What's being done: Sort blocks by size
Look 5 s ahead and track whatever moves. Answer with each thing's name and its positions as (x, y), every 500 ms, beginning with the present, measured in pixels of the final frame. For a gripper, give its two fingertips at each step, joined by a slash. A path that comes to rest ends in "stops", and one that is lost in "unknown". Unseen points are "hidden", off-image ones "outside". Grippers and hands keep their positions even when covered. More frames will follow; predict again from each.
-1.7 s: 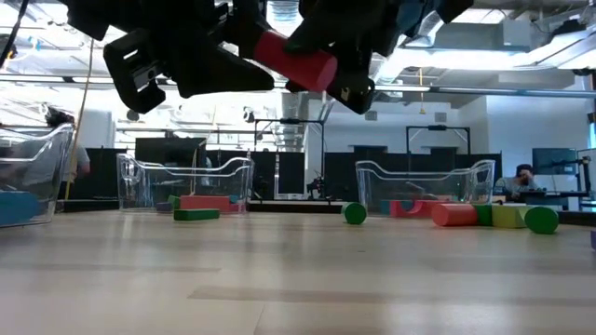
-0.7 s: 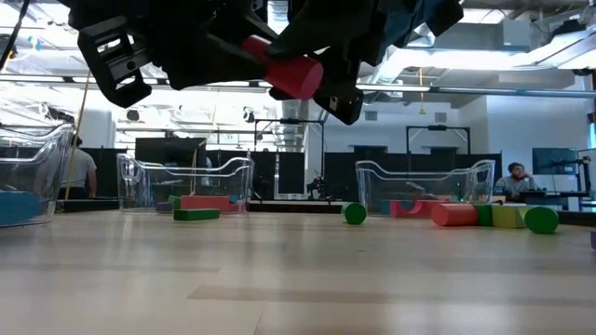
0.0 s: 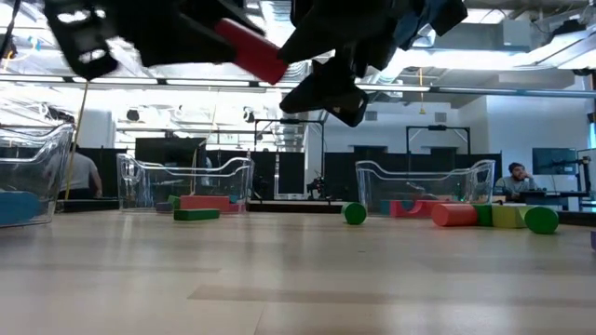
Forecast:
red cylinder block: (251, 50) (128, 12) hidden hidden hidden hidden hidden hidden hidden hidden hidden
robot's left gripper: (259, 38)/(238, 52) outside (66, 35)/(29, 25) outside outside outside outside outside (24, 65)/outside (55, 26)/outside (84, 1)/outside
robot's right gripper: (283, 53)/(283, 107) (318, 41)/(312, 92) (363, 67)/(350, 116) (434, 92)/(409, 139) (499, 129)/(469, 163) (544, 157)/(510, 177) (469, 47)/(457, 68) (514, 51)/(499, 69) (569, 49)/(545, 72) outside outside

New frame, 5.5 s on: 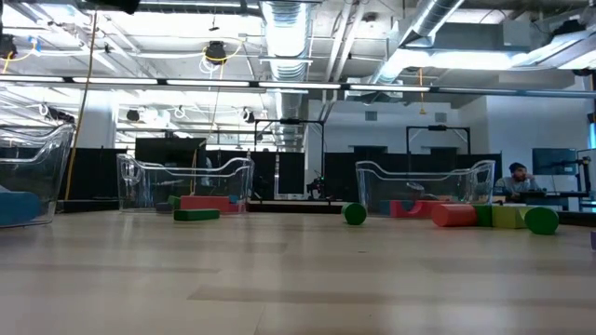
yellow rectangular block: hidden hidden hidden hidden hidden hidden (551, 245) (439, 237) (431, 236) stops
green arch block: hidden hidden hidden hidden hidden hidden hidden (508, 54) (376, 26) hidden hidden
robot's left gripper: outside outside outside (209, 2)/outside (206, 1)/outside (205, 3)/outside outside outside outside outside outside
robot's right gripper: outside outside outside outside outside outside outside (534, 11)/(524, 28) outside outside outside

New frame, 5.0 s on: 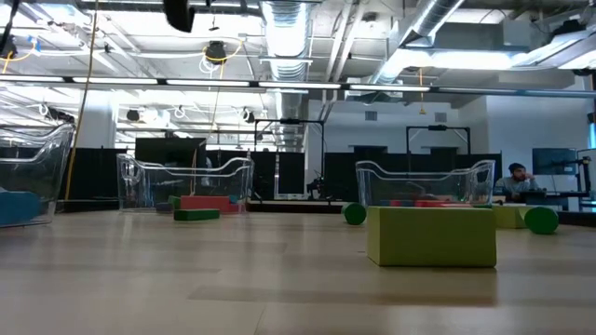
green arch block: hidden hidden hidden hidden hidden hidden hidden hidden hidden (369, 47) (372, 71)
robot's left gripper: outside outside outside outside outside outside outside outside (329, 9)/(330, 11) (367, 46)/(370, 46) (386, 108)/(389, 108)
robot's right gripper: outside outside outside outside outside outside outside (417, 8)/(417, 39) (467, 84)/(473, 92) (456, 86)/(464, 95) (484, 102)/(490, 114)

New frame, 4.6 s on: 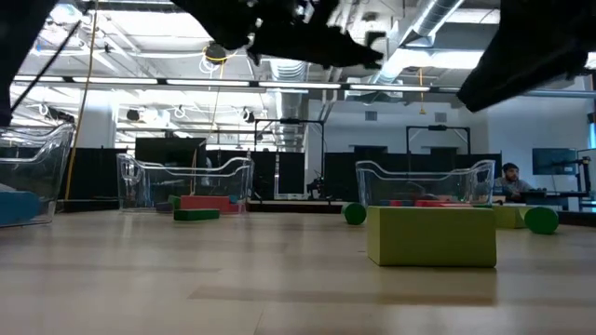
green arch block: (369, 47) (372, 77) (376, 107) (380, 142) (385, 197) stops
robot's left gripper: (375, 54)/(378, 54) (386, 126)/(389, 125) (382, 140)/(386, 139) (381, 140)/(386, 138) (379, 142)/(384, 139) (385, 123)/(389, 118) (363, 92)/(361, 86) (309, 61)/(300, 51) (281, 41)/(273, 33) (252, 17)/(244, 8) (221, 20)/(212, 10)
robot's right gripper: (459, 95)/(467, 104) (485, 100)/(491, 113) (481, 97)/(486, 110) (480, 96)/(486, 109) (480, 95)/(485, 108) (480, 95)/(485, 108) (482, 96)/(486, 108) stops

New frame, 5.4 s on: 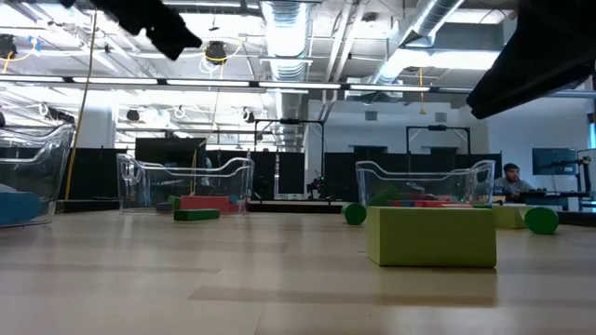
green cylinder block: (354, 213) (354, 213) (354, 213) (354, 213) (354, 213) (354, 213) (354, 213) (354, 213) (354, 213) (356, 213) (367, 213)
robot's left gripper: (197, 42)/(184, 29) (182, 25)/(159, 6) outside (200, 25)/(172, 12) (229, 60)/(213, 57) (219, 61)/(200, 53) (217, 56)/(196, 48) stops
robot's right gripper: (468, 102)/(473, 111) (436, 98)/(439, 104) (408, 121)/(417, 122) (402, 144)/(412, 140) (378, 160)/(391, 159) (385, 168)/(398, 167) (340, 146)/(357, 152) (316, 177)/(336, 182) (332, 183)/(355, 187) (336, 197)/(361, 200) (357, 211)/(382, 210)

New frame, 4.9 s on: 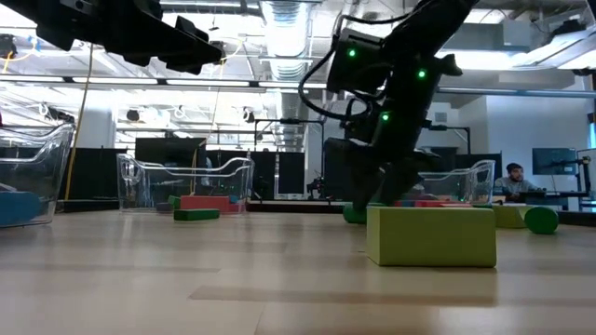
green cylinder block: (364, 213) (377, 213) stops
flat purple block: hidden hidden hidden hidden hidden hidden (576, 248) (496, 186) (362, 82) (270, 17) (254, 14)
robot's left gripper: (216, 55)/(195, 47) (216, 55)/(195, 47) (216, 54)/(195, 47) (219, 46)/(199, 38) (219, 46)/(199, 38) (219, 48)/(198, 40) (219, 47)/(199, 39) (224, 32)/(205, 23) (215, 2)/outside outside outside
robot's right gripper: (357, 214)/(381, 213) (372, 190)/(395, 190) (433, 168)/(437, 175) (552, 134)/(502, 153) outside/(584, 208) outside/(594, 250) outside (501, 199)/(470, 190) (348, 84)/(335, 82) outside outside/(230, 8)

